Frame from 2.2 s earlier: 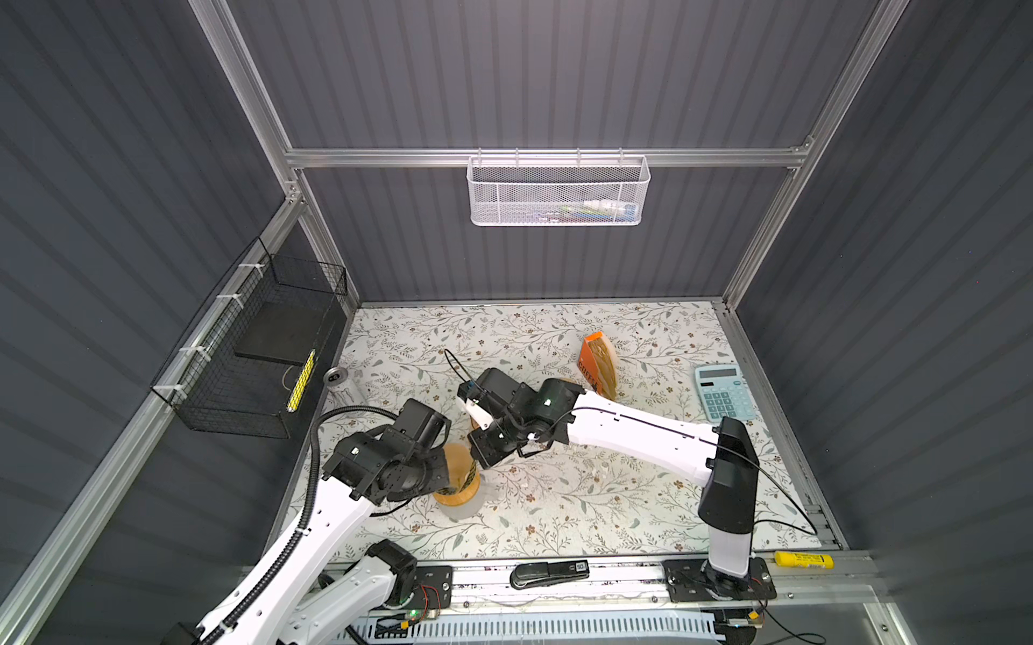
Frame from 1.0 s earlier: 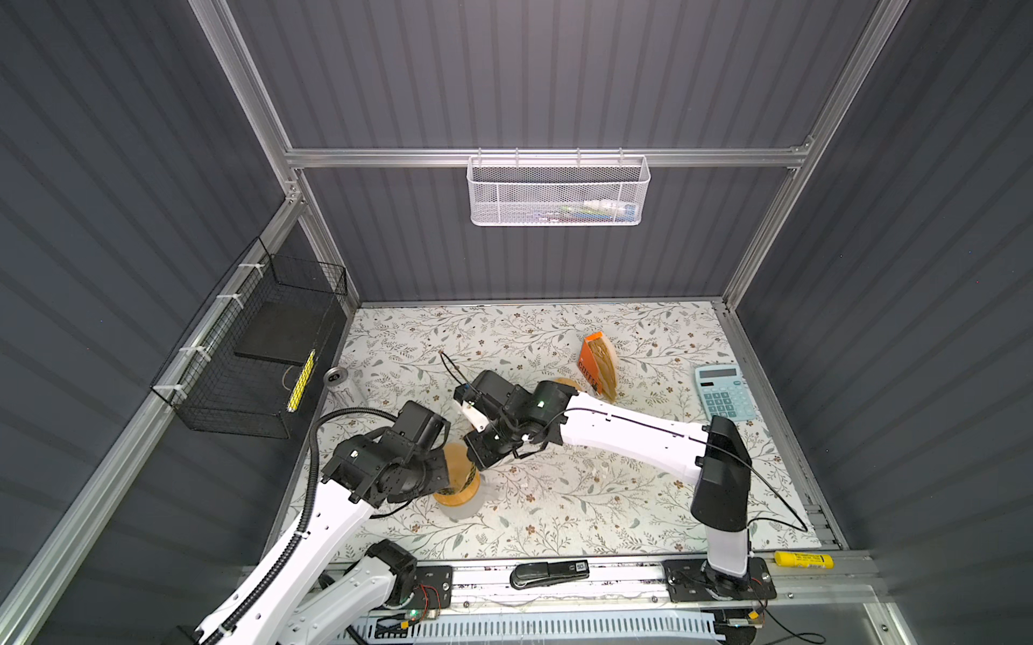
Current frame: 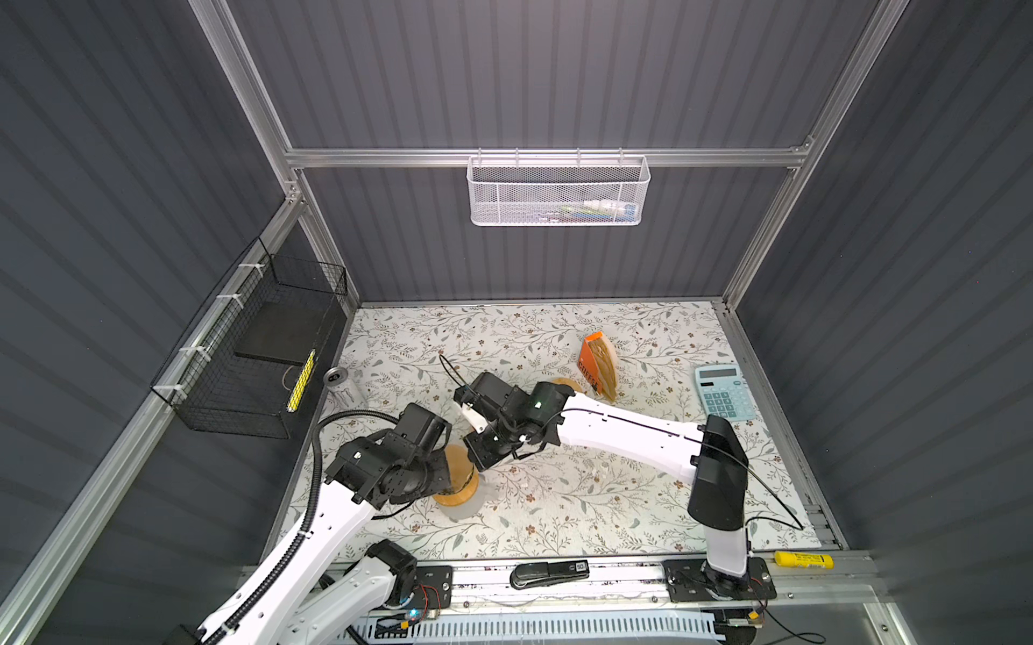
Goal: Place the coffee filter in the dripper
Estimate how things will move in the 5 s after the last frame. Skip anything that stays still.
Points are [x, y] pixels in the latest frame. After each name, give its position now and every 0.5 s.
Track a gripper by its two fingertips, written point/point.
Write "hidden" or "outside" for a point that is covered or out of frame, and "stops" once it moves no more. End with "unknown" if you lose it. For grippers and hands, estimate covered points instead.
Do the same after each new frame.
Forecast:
robot's left gripper: [434, 480]/[436, 479] [434, 481]/[436, 481] [434, 482]/[436, 481] [434, 482]/[436, 481] [433, 474]/[436, 473] [431, 471]/[434, 470] [429, 466]/[432, 465] [444, 426]/[449, 424] [495, 362]/[499, 360] [473, 346]/[477, 344] [447, 357]/[450, 355]
robot's right gripper: [469, 460]/[471, 458] [469, 460]/[471, 459] [468, 461]/[470, 460] [468, 461]/[470, 459] [467, 460]/[470, 458] [466, 458]/[471, 455] [465, 452]/[471, 448] [513, 417]/[519, 415] [556, 407]/[562, 405] [544, 408]/[551, 405] [506, 437]/[515, 431]

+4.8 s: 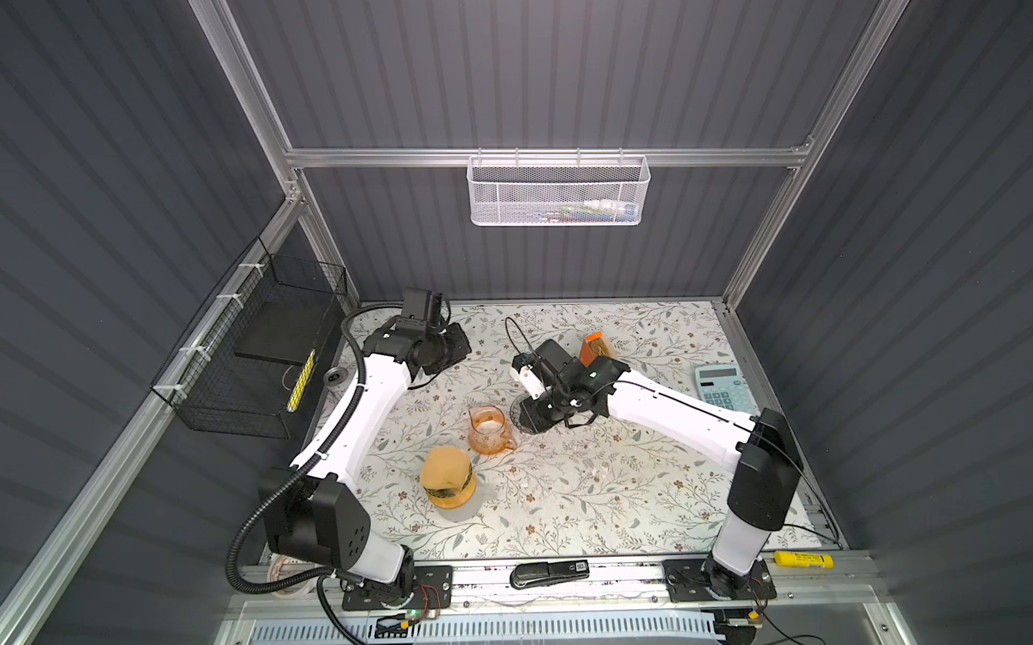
orange glass pitcher: [489, 431] [489, 431] [489, 431] [489, 431] [489, 431] [490, 431] [497, 436] [509, 451] [521, 465] [533, 476] [547, 483]
robot's left gripper: [461, 350]/[464, 348] [446, 363]/[449, 361] [445, 366]/[448, 364] [446, 367]/[449, 365] [445, 369]/[448, 367] [445, 371]/[448, 370] [443, 370]/[446, 369] [442, 370]/[444, 369] [436, 372]/[438, 370] stops
robot's right gripper: [521, 422]/[529, 418] [502, 441]/[513, 434] [501, 442]/[512, 435] [501, 444]/[512, 438] [501, 443]/[510, 437] [500, 447]/[509, 440] [503, 447]/[507, 443] [509, 457]/[513, 453] [529, 476]/[533, 472] [547, 491]/[551, 487] [565, 500]/[570, 496]

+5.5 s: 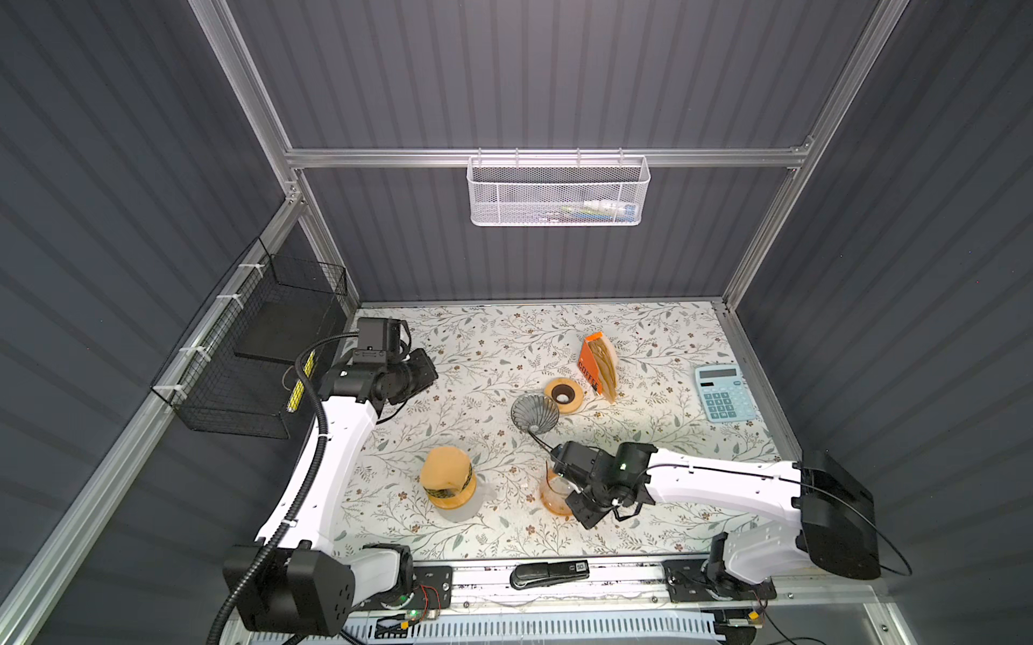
robot's left gripper: [428, 374]/[431, 372] [425, 375]/[429, 373] [424, 375]/[428, 373] [424, 375]/[427, 373] [424, 373]/[428, 371] [433, 367]/[437, 365] [438, 354]/[442, 352] stops
robot's right gripper: [579, 510]/[583, 506] [578, 514]/[586, 507] [588, 514]/[600, 506] [601, 498]/[613, 492] [610, 474]/[625, 470] [586, 408]/[605, 407] [574, 393]/[593, 394] [569, 393]/[588, 396] [566, 394]/[585, 397] [568, 394]/[580, 396] [565, 394]/[576, 395]

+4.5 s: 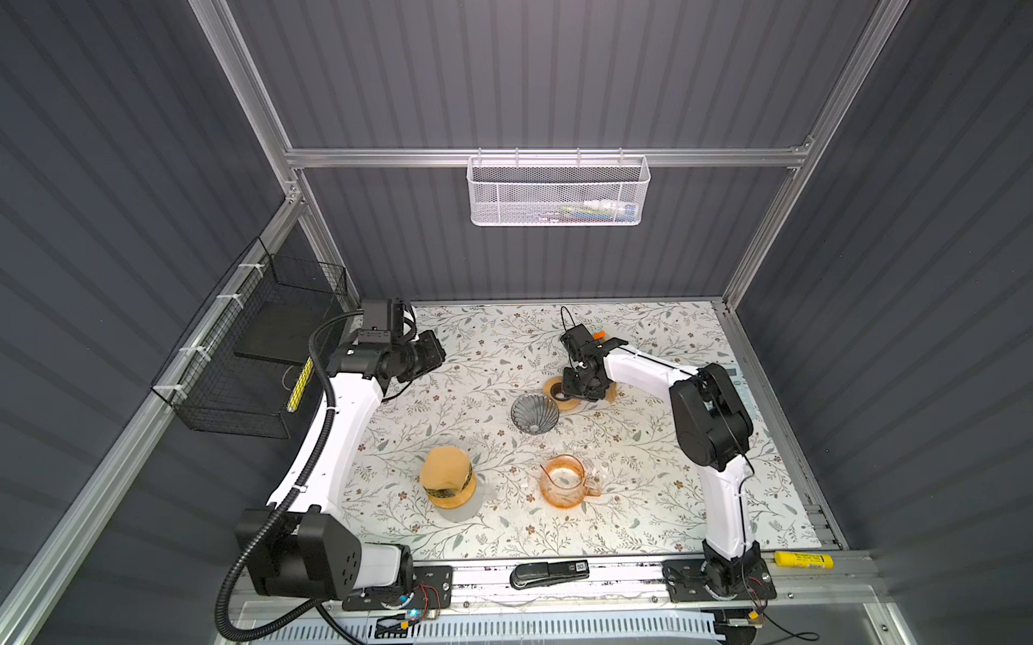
wooden ring holder: [562, 393] [559, 392] [558, 385] [558, 372] [562, 356] [564, 416] [566, 466] stops
robot's left gripper: [439, 355]/[443, 353] [438, 354]/[442, 352] [437, 353]/[441, 351] [437, 353]/[441, 351] [437, 353]/[441, 351] [441, 359]/[446, 357] [476, 380]/[481, 378] [490, 380]/[495, 378] stops
robot's right gripper: [568, 394]/[580, 396] [565, 394]/[576, 395] [565, 388]/[576, 389] [565, 376]/[576, 378] [569, 359]/[581, 361] [575, 406]/[587, 405] [577, 464]/[590, 461] stops

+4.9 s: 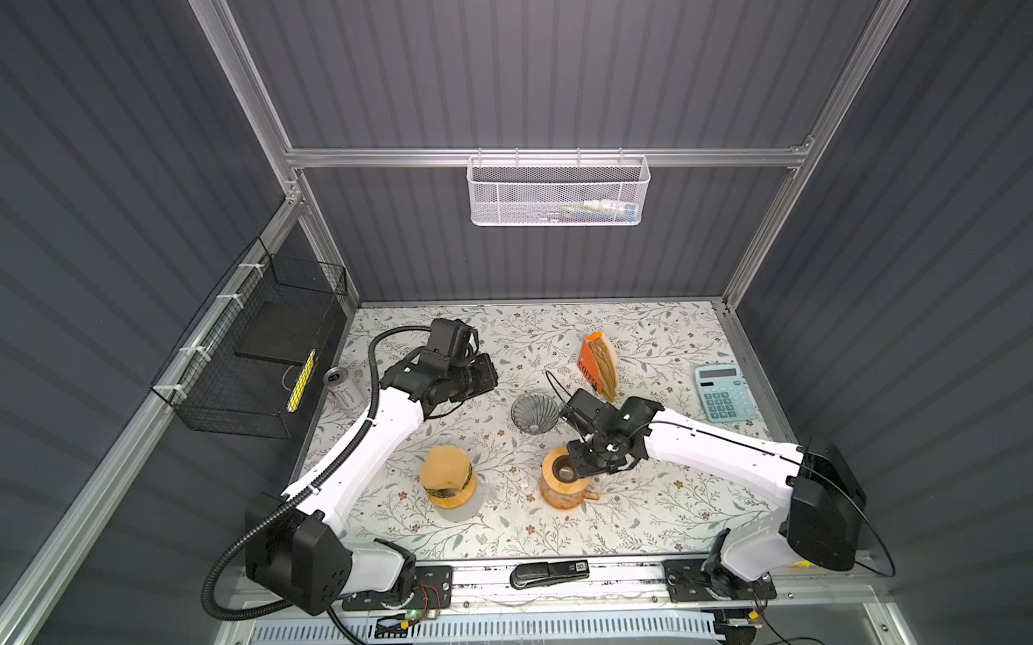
grey ribbed glass dripper: [534, 413] [534, 413] [534, 413] [534, 413] [534, 413] [534, 413] [534, 413] [533, 412] [534, 403] [542, 388] [571, 402]
robot's left gripper: [492, 378]/[497, 376] [492, 378]/[497, 376] [492, 378]/[497, 376] [492, 377]/[498, 376] [494, 376]/[499, 374] [493, 375]/[498, 373] [493, 375]/[498, 373] [494, 375]/[499, 373] [494, 375]/[498, 373] [492, 368]/[497, 366] [509, 361]/[516, 360]
robot's right gripper: [575, 468]/[589, 464] [574, 468]/[589, 464] [577, 455]/[596, 451] [584, 409]/[602, 409] [561, 403]/[578, 403] [549, 403]/[564, 402] [546, 407]/[558, 406] [545, 408]/[546, 408] [549, 402]/[550, 402] [558, 385]/[560, 384] [589, 394]/[591, 394]

